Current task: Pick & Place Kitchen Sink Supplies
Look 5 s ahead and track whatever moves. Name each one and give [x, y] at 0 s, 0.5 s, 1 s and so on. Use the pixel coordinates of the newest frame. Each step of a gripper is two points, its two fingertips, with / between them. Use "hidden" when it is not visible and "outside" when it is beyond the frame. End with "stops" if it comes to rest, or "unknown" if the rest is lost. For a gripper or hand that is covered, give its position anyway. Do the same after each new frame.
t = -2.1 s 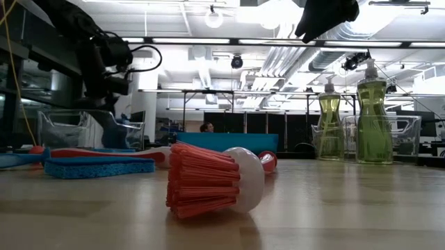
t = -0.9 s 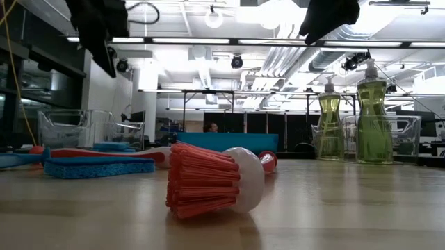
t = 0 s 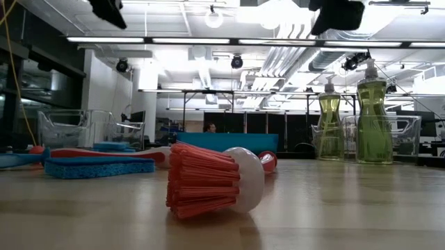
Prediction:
round-head red dish brush: [221, 179] [221, 179] [221, 179] [218, 180] [210, 179] [217, 176] [247, 175] [277, 174] [271, 143] [269, 71] [280, 47]
robot's left gripper: [125, 27]/[113, 12] [119, 1]/outside outside [110, 6]/outside [111, 6]/outside [111, 6]/outside [112, 6]/outside [114, 3]/outside outside outside outside
robot's right gripper: [314, 9]/[316, 32] [298, 51]/[326, 73] [260, 119]/[297, 138] [242, 142]/[277, 159] [242, 146]/[275, 161] [240, 164]/[271, 176] [252, 171]/[269, 177] [255, 173]/[266, 177] [237, 136]/[245, 141] [230, 78]/[237, 84] [238, 32]/[242, 38]

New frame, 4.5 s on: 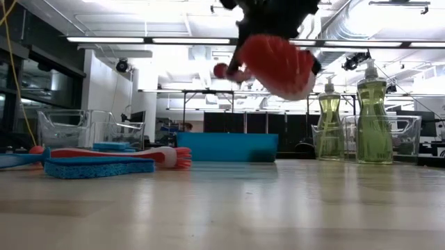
round-head red dish brush: [269, 67] [281, 46] [291, 30] [303, 33] [313, 36] [310, 43] [290, 50] [274, 52] [270, 52] stops
robot's left gripper: outside outside outside [192, 19]/[198, 6] [226, 30]/[228, 12] [243, 37]/[243, 19] [241, 33]/[237, 16] [242, 21]/[238, 6] [241, 18]/[239, 10] [242, 9]/[241, 5] [243, 4]/[242, 1]
robot's right gripper: [230, 74]/[237, 80] [238, 31]/[242, 37] [248, 23]/[249, 29] [253, 23]/[254, 29] [283, 25]/[283, 30] [272, 27]/[272, 32] [251, 35]/[252, 39] [242, 35]/[244, 39] [240, 33]/[242, 37] [240, 31]/[241, 35] [240, 27]/[243, 36]

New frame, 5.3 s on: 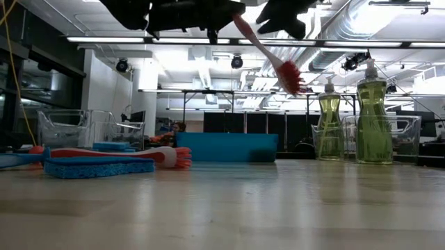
round-head red dish brush: [269, 53] [261, 71] [252, 89] [240, 109] [231, 123] [233, 123] [242, 114] [246, 115] [242, 120] [238, 123] [235, 129]
robot's left gripper: [244, 9]/[243, 6] [232, 28]/[233, 26] [225, 52]/[226, 50] [218, 79]/[219, 78] [209, 101]/[210, 99] [204, 109]/[206, 106] [210, 97]/[212, 95] [217, 93]/[219, 91] [214, 99]/[216, 97] [210, 108]/[215, 102] [204, 115]/[215, 104]
robot's right gripper: [256, 23]/[259, 32] [292, 7]/[295, 15] [303, 10]/[306, 17] [303, 11]/[307, 19] [304, 14]/[308, 21] [304, 15]/[309, 22] [305, 16]/[310, 23] [304, 19]/[309, 25] [301, 31]/[306, 37] stops

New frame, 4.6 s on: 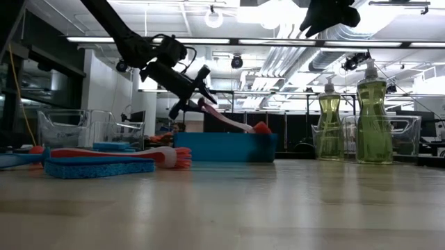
round-head red dish brush: [237, 124] [235, 130] [233, 137] [231, 143] stops
robot's left gripper: [209, 111]/[215, 102] [204, 115]/[216, 104] [197, 119]/[210, 114] [208, 109]/[216, 102] [199, 87]/[201, 80] [184, 82]/[179, 74] [157, 90]/[137, 82] [160, 94]/[135, 88] [156, 120]/[136, 118] [150, 142]/[130, 142] [151, 149]/[133, 151]

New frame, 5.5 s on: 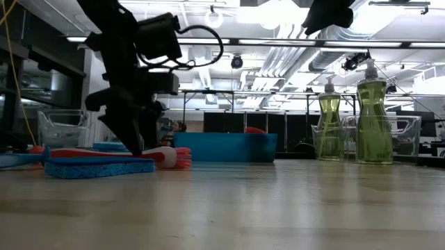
flat-head red dish brush: [113, 157] [113, 157] [113, 157] [138, 129] [164, 101] [189, 74] [201, 75] [214, 77] [214, 91] [212, 98] [217, 107]
robot's left gripper: [155, 149]/[138, 153] [153, 159]/[137, 163] [147, 161]/[140, 162] [145, 160]/[142, 161] [166, 127]/[162, 127] [207, 74]/[205, 74] [209, 74]/[208, 74] [226, 74]/[225, 74] [228, 92]/[227, 93] [227, 95]/[225, 96] [222, 109]/[220, 109]

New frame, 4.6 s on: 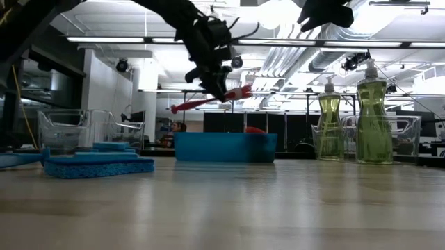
flat-head red dish brush: [212, 99] [219, 109] [225, 119] [229, 128] [231, 136] [232, 140] stops
robot's left gripper: [225, 99]/[222, 100] [223, 113]/[221, 114] [244, 111]/[242, 112] [242, 128]/[241, 130] [244, 127]/[240, 130] [238, 119]/[233, 122] [217, 110]/[210, 108] [210, 99]/[201, 92] [199, 60]/[188, 53] [180, 58]/[167, 52] [128, 80]/[110, 71]

